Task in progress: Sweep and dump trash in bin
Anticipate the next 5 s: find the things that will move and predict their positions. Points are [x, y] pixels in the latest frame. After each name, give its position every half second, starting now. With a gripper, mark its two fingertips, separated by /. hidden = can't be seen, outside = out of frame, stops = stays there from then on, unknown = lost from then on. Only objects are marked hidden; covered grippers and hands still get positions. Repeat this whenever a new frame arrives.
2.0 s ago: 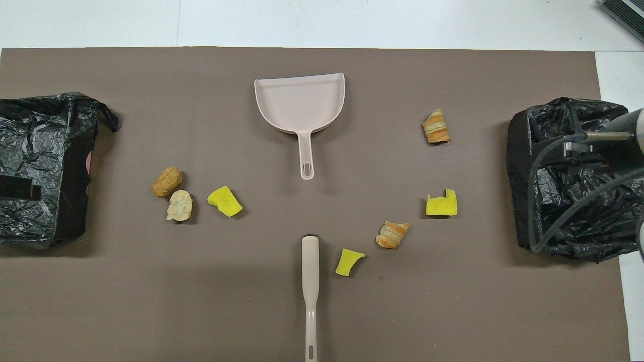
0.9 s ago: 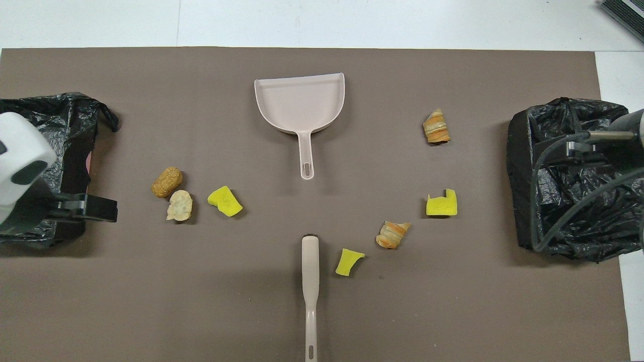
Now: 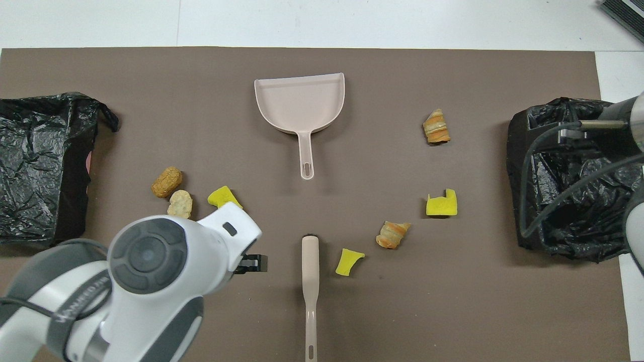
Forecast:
beige hand brush: [311, 295] [311, 295] [311, 295] [309, 296] [301, 303] [296, 306] [293, 308] [286, 308] [282, 308] [281, 308] [278, 312]
robot's left gripper: [280, 284]/[238, 284] [319, 303]/[281, 303] [325, 319]/[286, 318] [320, 319]/[291, 319] [302, 327]/[297, 327] [294, 336]/[290, 336] [289, 335]/[282, 335] [301, 336]/[268, 334] [283, 335]/[278, 335] [283, 335]/[275, 335] [293, 335]/[265, 335]
robot's right gripper: [563, 142]/[507, 140] [493, 115]/[444, 117] [417, 123]/[372, 125] [359, 135]/[318, 137] [329, 138]/[292, 141] [323, 141]/[287, 145] [322, 146]/[289, 149] [313, 149]/[296, 151] [314, 144]/[302, 146] [323, 136]/[312, 141] [354, 147]/[347, 157]

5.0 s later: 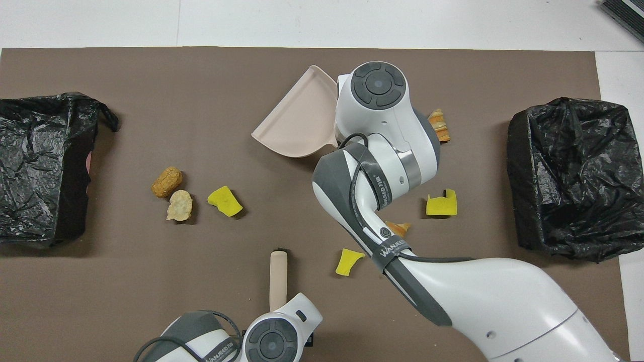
beige dustpan: [309, 119] [311, 135] [316, 162] [314, 171] [309, 182] [298, 189] stops
beige hand brush: [278, 312] [280, 312] [250, 305] [212, 292] [165, 258] [159, 221] [217, 223] [247, 220] [202, 204] [216, 206] [243, 217]
brown bread nugget: [167, 182] [167, 182] [167, 182] [167, 182] [167, 182] [182, 180] [226, 175] hidden [249, 171] [249, 171] [272, 174]
pale croissant piece: [179, 206] [179, 206] [179, 206] [179, 206] [179, 206] [192, 206] [236, 207] [263, 204] [262, 205] [262, 205] [276, 208]
yellow sponge piece: [225, 201] [225, 201] [225, 201] [225, 201] [225, 201] [232, 202] [256, 205] [281, 202] [284, 202] [284, 202] [296, 204]
robot's left gripper: [294, 335]/[264, 335] [282, 337]/[272, 336] [242, 326]/[231, 327] [159, 282]/[148, 284] [144, 243]/[133, 245] [185, 242]/[175, 244] [241, 244]/[231, 246] [263, 243]/[252, 244] [199, 226]/[187, 226] [229, 232]/[219, 230] [265, 247]/[255, 246]
robot's right gripper: [353, 146]/[345, 155] [358, 158]/[353, 169] [364, 168]/[361, 180] [358, 175]/[358, 187] [346, 178]/[346, 190] stops

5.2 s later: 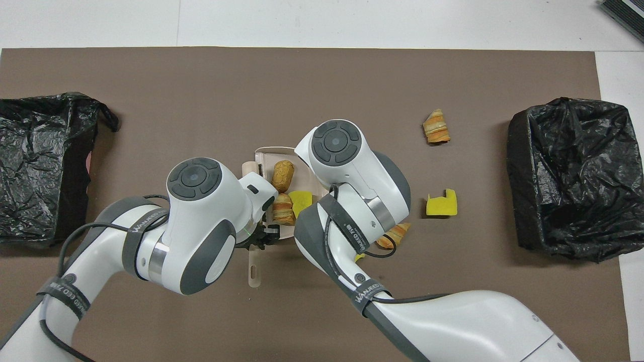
beige dustpan: [295, 192] [297, 189] [308, 177] [345, 168] [407, 157] [500, 145] [589, 144] [611, 139] [613, 156] [613, 163] [624, 167]
beige hand brush: [253, 221] [211, 241] [220, 256] [265, 278] [282, 292] stops
brown bread nugget: [283, 176] [287, 174] [299, 161] [334, 152] [395, 140] [488, 127] [584, 127] [616, 125] [622, 144] [607, 150] [575, 143]
pale croissant piece: [283, 209] [286, 206] [296, 195] [329, 189] [390, 177] [476, 167] [562, 166] [583, 158] [589, 175] [587, 183] [592, 183]
yellow sponge piece: [301, 204] [304, 200] [316, 191] [352, 186] [414, 173] [502, 164] [590, 166] [614, 162] [620, 180] [619, 186] [625, 185]
robot's left gripper: [261, 243]/[251, 244] [221, 261]/[209, 263] [246, 287]/[234, 289] [284, 310]/[273, 311] [286, 313]/[276, 314] [293, 309]/[268, 312] [266, 263]/[228, 272] [203, 227]/[164, 236] [124, 217]/[81, 224] [85, 203]/[33, 210] [66, 192]/[10, 199]
robot's right gripper: [343, 181]/[344, 193] [345, 178]/[346, 190] [373, 167]/[373, 180] [428, 157]/[428, 171] [520, 142]/[520, 156] [643, 157]/[640, 172] outside outside outside outside outside

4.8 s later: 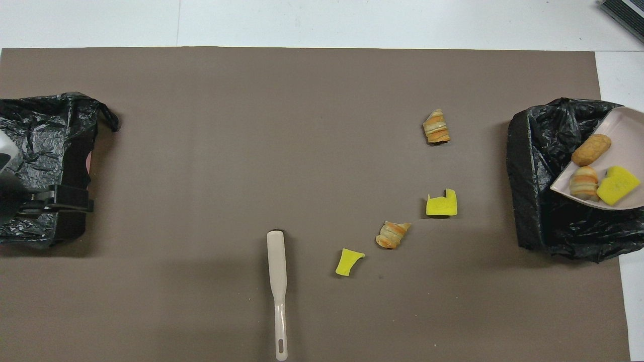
beige dustpan: [616, 163] [637, 173] [632, 157] [635, 156] [634, 133] hidden hidden [611, 118] [534, 102] [438, 96] [364, 97]
brown bread nugget: [591, 150] [549, 132] [547, 132] [547, 132] [547, 132] [547, 132] [547, 132] [547, 132] [547, 132] hidden [547, 132]
pale croissant piece: [585, 183] [605, 182] [565, 173] [565, 173] [565, 173] [565, 173] [565, 173] [565, 173] hidden [565, 173] [565, 173]
yellow sponge piece: [618, 185] [637, 185] [618, 166] [622, 168] [617, 152] [591, 156] hidden hidden hidden [594, 171] [594, 171]
robot's right gripper: outside outside outside outside outside outside outside outside [586, 138]/[572, 150] [460, 139]/[446, 145] [378, 140]/[364, 142]

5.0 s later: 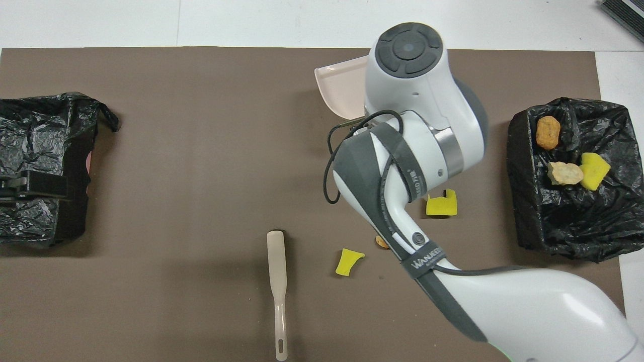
beige dustpan: [366, 97] [337, 97] [292, 122] [283, 129] [281, 130] stops
robot's left gripper: [67, 192]/[12, 200] [67, 192]/[12, 200] [67, 192]/[12, 200] [67, 192]/[12, 200] [67, 193]/[12, 200] [67, 193]/[12, 200] [67, 193]/[12, 200] [86, 173]/[32, 178] [132, 126]/[84, 131] [238, 130]/[196, 133] [288, 166]/[251, 168]
robot's right gripper: [385, 139]/[371, 142] [313, 158]/[300, 159] [296, 168]/[283, 168] [292, 171]/[280, 171] [289, 173]/[276, 174] [289, 170]/[276, 171] [290, 161]/[267, 161] [302, 201]/[270, 201] [301, 279]/[266, 280] [298, 319]/[265, 321] [300, 332]/[269, 334]

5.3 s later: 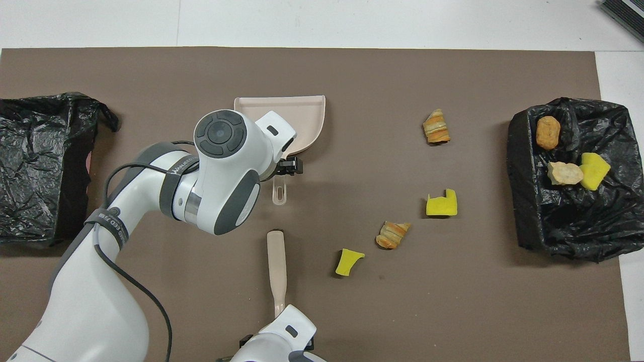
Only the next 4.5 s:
beige dustpan: [280, 134] [280, 133] [278, 129] [246, 126] [235, 141] [234, 180] [254, 216] [258, 219] [260, 214] [259, 211]
beige hand brush: [278, 292] [280, 291] [285, 286] [308, 278] [322, 283] [337, 292] [334, 283] [318, 252] [291, 250] [288, 242]
small yellow sponge piece: [348, 261] [348, 261] [348, 261] [348, 261] [348, 261] [348, 261] [344, 246] [325, 215] [283, 208] [272, 202]
robot's left gripper: [292, 176]/[256, 177] [282, 177]/[266, 177] [253, 164]/[242, 159] [194, 169]/[186, 159] [165, 185]/[160, 173] [182, 224]/[180, 211] [198, 237]/[196, 224] [201, 235]/[198, 223] stops
robot's right gripper: [295, 335]/[267, 337] [287, 333]/[277, 333] [291, 323]/[280, 322] [309, 324]/[298, 321] [321, 338]/[311, 331] [318, 344]/[309, 336] [308, 302]/[299, 295] [299, 285]/[289, 281] [291, 292]/[280, 291] [299, 285]/[288, 287]

